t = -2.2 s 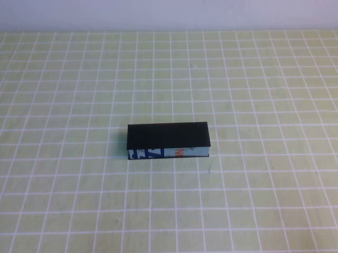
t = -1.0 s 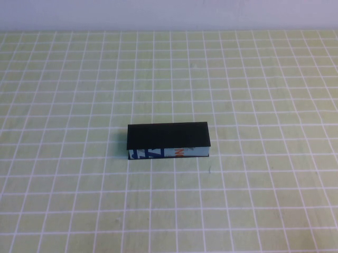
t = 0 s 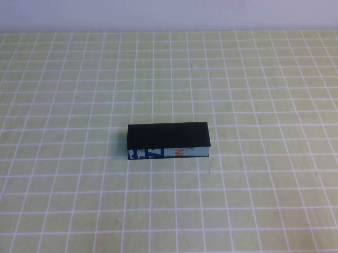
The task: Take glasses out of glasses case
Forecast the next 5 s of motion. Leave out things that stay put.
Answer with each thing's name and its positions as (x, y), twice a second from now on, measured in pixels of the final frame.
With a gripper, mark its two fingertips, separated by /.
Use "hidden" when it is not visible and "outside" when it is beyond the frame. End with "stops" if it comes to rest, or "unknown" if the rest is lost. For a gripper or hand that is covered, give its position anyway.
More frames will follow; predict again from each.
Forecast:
robot's left gripper: outside outside outside outside (46, 207)/(46, 207) (87, 119)/(87, 119) (138, 101)/(138, 101) (153, 112)/(153, 112) (151, 120)/(151, 120) (150, 123)/(150, 123) (150, 123)/(150, 123)
robot's right gripper: outside outside outside outside outside outside outside outside outside outside (282, 141)/(282, 141)

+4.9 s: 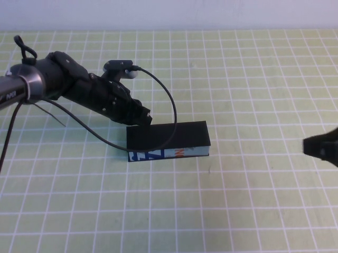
robot's left gripper: (150, 123)/(150, 123) (150, 123)/(150, 123) (150, 123)/(150, 123) (150, 123)/(150, 123) (150, 123)/(150, 123) (150, 122)/(150, 122) (125, 76)/(125, 76) (130, 132)/(130, 132) (135, 131)/(135, 131) (134, 133)/(134, 133) (134, 134)/(134, 134)
robot's right gripper: (309, 146)/(309, 146) (193, 160)/(193, 160) (175, 156)/(177, 141) (172, 151)/(173, 136) (171, 150)/(172, 137) (171, 139)/(171, 137) (168, 127)/(168, 126) (170, 121)/(171, 121) (170, 121)/(170, 121) (168, 118)/(170, 114) (156, 144)/(156, 144)

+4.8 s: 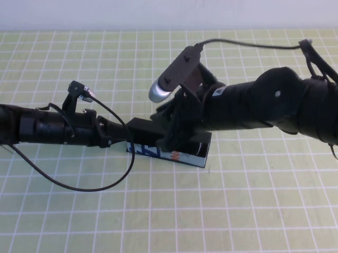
black glasses case with printed side: (169, 142) (169, 142) (168, 138) (166, 131) (164, 124) (163, 124) (163, 124) (165, 133) (164, 124) stops
black-framed glasses: (170, 144) hidden (169, 140) stops
robot's left gripper: (134, 134)/(134, 134) (134, 134)/(134, 134) (135, 139)/(135, 139) (135, 143)/(135, 143) (135, 143)/(135, 144) (135, 144)/(135, 144) (135, 145)/(135, 145) (135, 145)/(135, 145) (134, 139)/(134, 139) (131, 127)/(131, 127) (130, 124)/(130, 124)
robot's right gripper: (155, 119)/(159, 115) (178, 165)/(178, 164) (189, 144)/(189, 144) (184, 116)/(184, 116) (171, 106)/(171, 106) (170, 116)/(170, 116) (165, 94)/(165, 94) (170, 110)/(170, 110) (169, 108)/(169, 108) (166, 120)/(166, 120) (167, 138)/(168, 134)

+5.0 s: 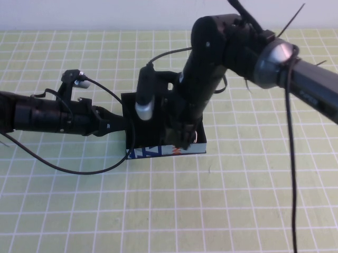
black-framed glasses: (168, 139) (168, 139) (168, 139) (168, 139) (168, 138) (168, 137) (167, 135) (169, 125) (186, 101) (208, 101) (225, 121)
robot's left gripper: (130, 124)/(130, 124) (130, 124)/(130, 124) (130, 124)/(130, 124) (130, 124)/(130, 124) (130, 124)/(130, 124) (130, 124)/(130, 124) (130, 125)/(130, 125) (131, 125)/(131, 125) (130, 107)/(130, 107) (119, 76)/(119, 76) (111, 67)/(111, 67)
robot's right gripper: (167, 138)/(168, 134) (164, 134)/(163, 120) (163, 139)/(161, 125) (165, 141)/(163, 127) (166, 141)/(164, 126) (166, 144)/(164, 132) (165, 137)/(165, 134) (168, 132)/(168, 130) (174, 103)/(175, 101) (251, 72)/(253, 71) (251, 121)/(253, 122)

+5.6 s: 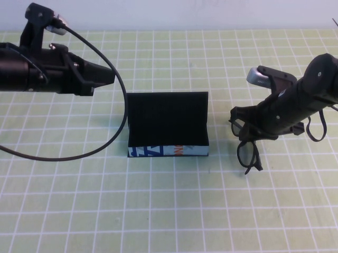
robot's left gripper: (112, 76)/(112, 76) (114, 78)/(114, 78) (113, 68)/(113, 68) (70, 56)/(70, 56) (8, 160)/(8, 161) outside outside stops
robot's right gripper: (241, 137)/(244, 138) (241, 140)/(252, 142) (274, 132)/(276, 132) outside outside outside outside outside outside outside outside

